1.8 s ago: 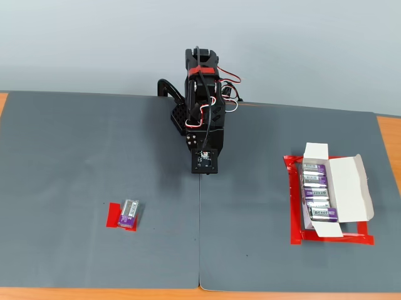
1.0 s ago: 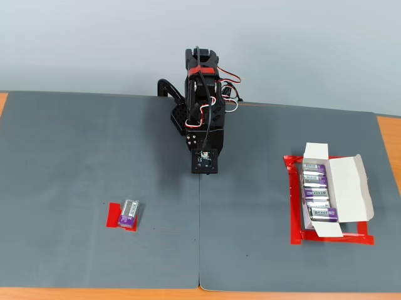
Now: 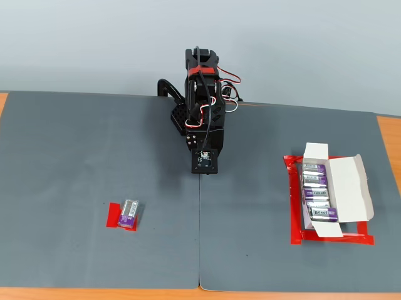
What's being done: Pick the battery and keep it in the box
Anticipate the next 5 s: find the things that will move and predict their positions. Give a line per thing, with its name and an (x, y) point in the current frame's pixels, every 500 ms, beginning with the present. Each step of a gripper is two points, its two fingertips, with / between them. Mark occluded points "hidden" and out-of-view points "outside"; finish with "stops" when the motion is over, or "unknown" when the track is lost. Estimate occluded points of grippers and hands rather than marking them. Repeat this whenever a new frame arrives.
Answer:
gripper: (203, 175)/(203, 175) (203, 175)/(203, 175) (203, 178)/(203, 178) (176, 180)/(176, 180) (149, 186)/(149, 186) (133, 201)/(133, 201) (125, 208)/(125, 208) (129, 212)/(112, 205) (137, 215)/(120, 208) (139, 216)/(123, 210) (139, 217)/(123, 211)

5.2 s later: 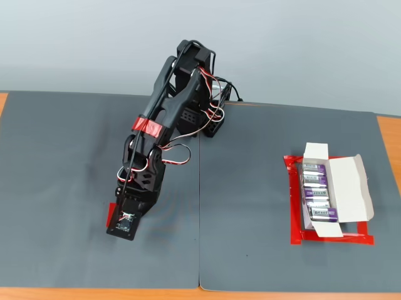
purple and silver battery: hidden hidden hidden (174, 219) (215, 219) (274, 204) (312, 186) (324, 185) (325, 187) (321, 191) (319, 194)
gripper: (139, 217)/(128, 213) (139, 217)/(131, 214) (137, 213)/(129, 210) (154, 216)/(144, 213) (217, 223)/(208, 224) (280, 205)/(274, 209) (315, 180)/(312, 186) (318, 183)/(315, 189) (323, 185)/(321, 191) (323, 185)/(321, 191) (321, 185)/(317, 198)

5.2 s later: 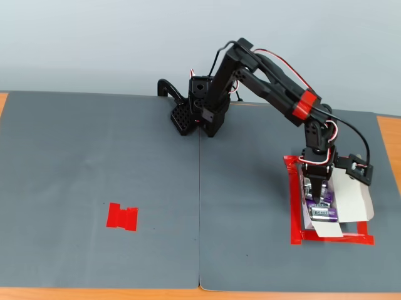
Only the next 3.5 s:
gripper: (324, 186)/(319, 198) (316, 186)/(314, 188) (272, 185)/(271, 185) (216, 168)/(215, 168) (198, 176)/(198, 176) (194, 189)/(194, 189) (195, 180)/(195, 180) (200, 176)/(200, 176)

